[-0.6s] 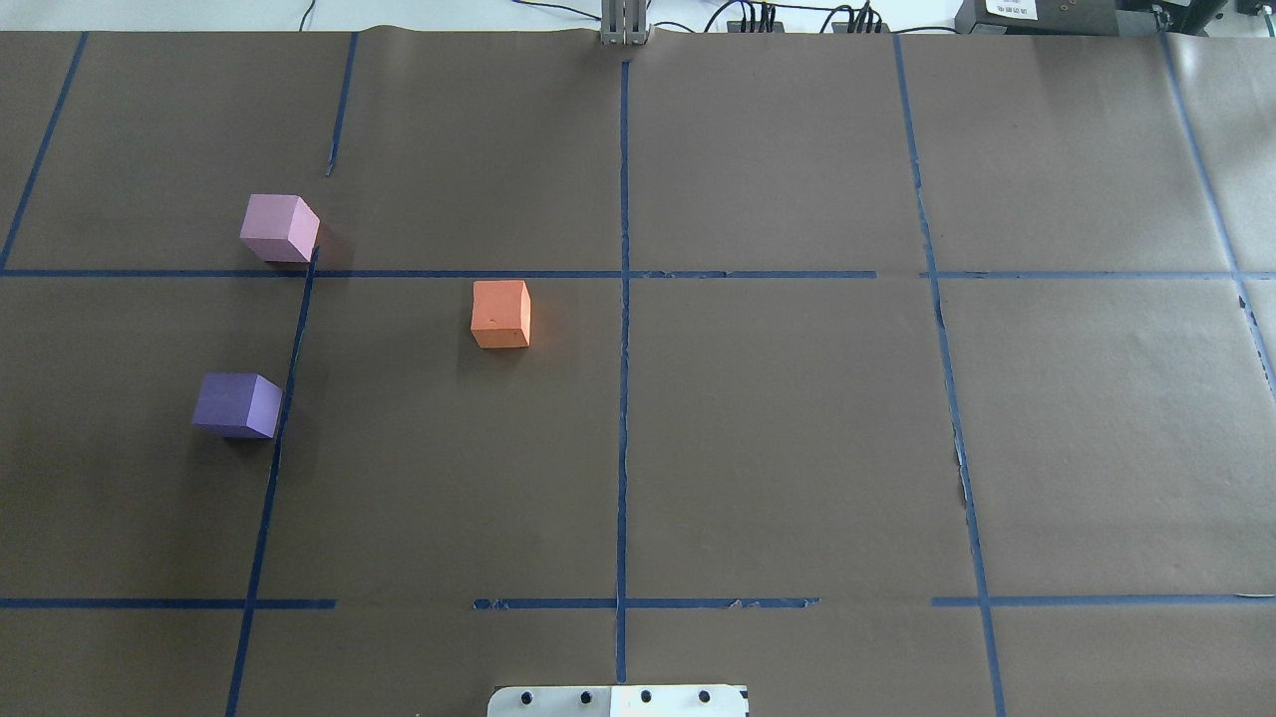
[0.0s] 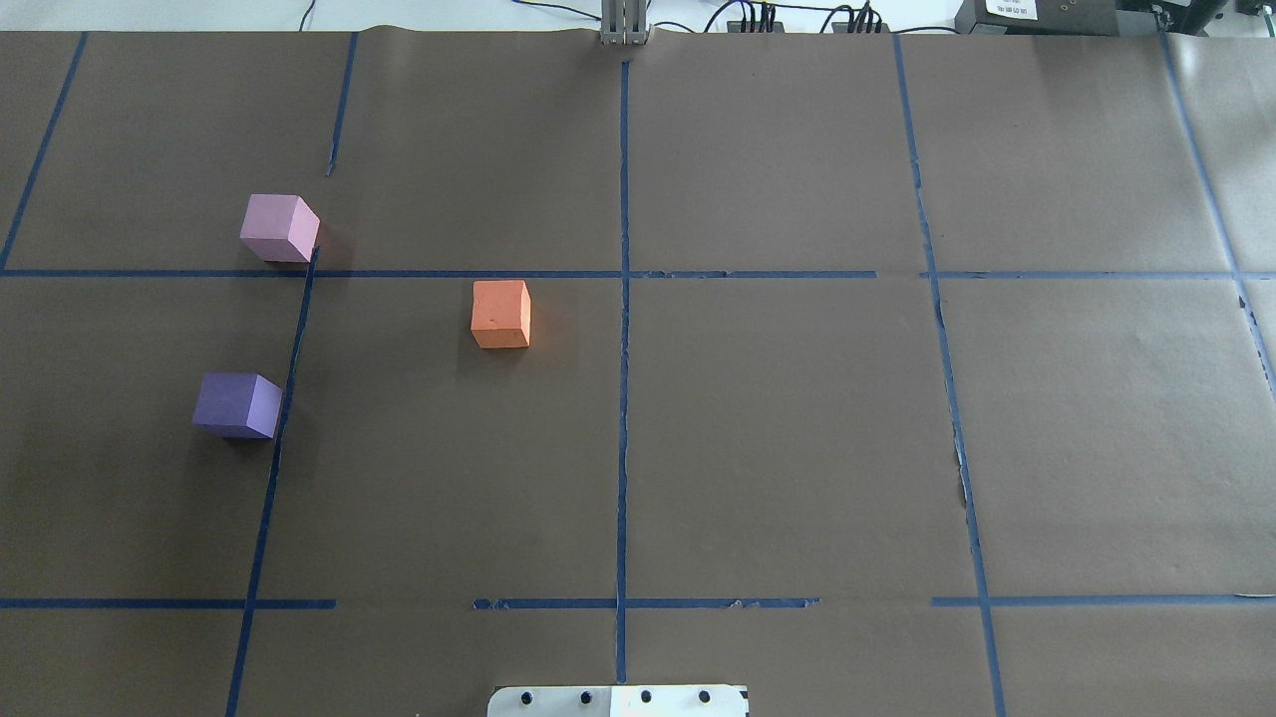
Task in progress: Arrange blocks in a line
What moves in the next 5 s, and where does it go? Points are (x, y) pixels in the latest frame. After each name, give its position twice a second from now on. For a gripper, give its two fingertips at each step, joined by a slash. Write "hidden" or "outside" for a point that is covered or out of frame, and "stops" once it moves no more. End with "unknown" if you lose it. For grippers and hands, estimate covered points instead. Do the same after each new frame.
orange block: (500, 313) (500, 313) (500, 313) (500, 313) (500, 313) (500, 313) (500, 313) (500, 313) (422, 306) (296, 299) (250, 311)
robot's left gripper: outside outside outside/(12, 176) (219, 194)/(291, 195) (399, 247)/(471, 239) (456, 288)/(527, 279) (466, 322)/(535, 314) (479, 335)/(531, 329) (397, 322)/(440, 316) (251, 320)/(293, 320) (232, 329)/(274, 330)

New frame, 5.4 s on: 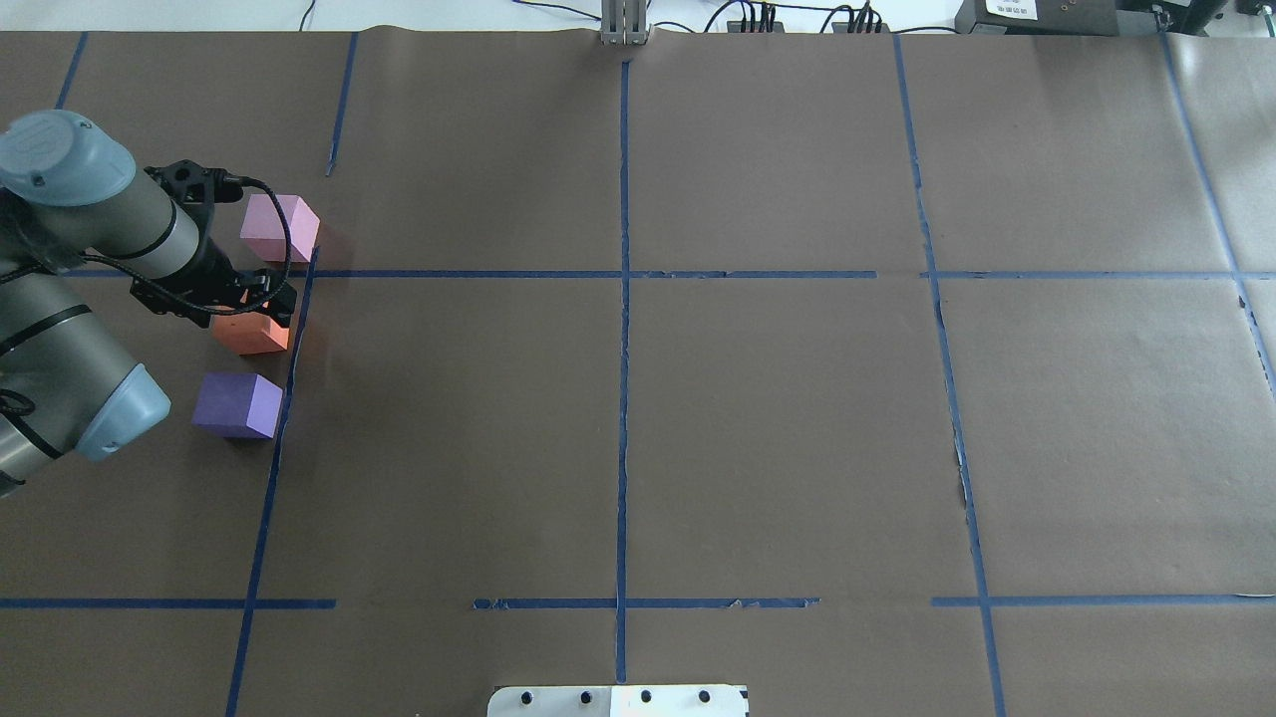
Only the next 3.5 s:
robot's left gripper: (213, 324)/(285, 325) (126, 244)/(207, 247) outside outside outside stops

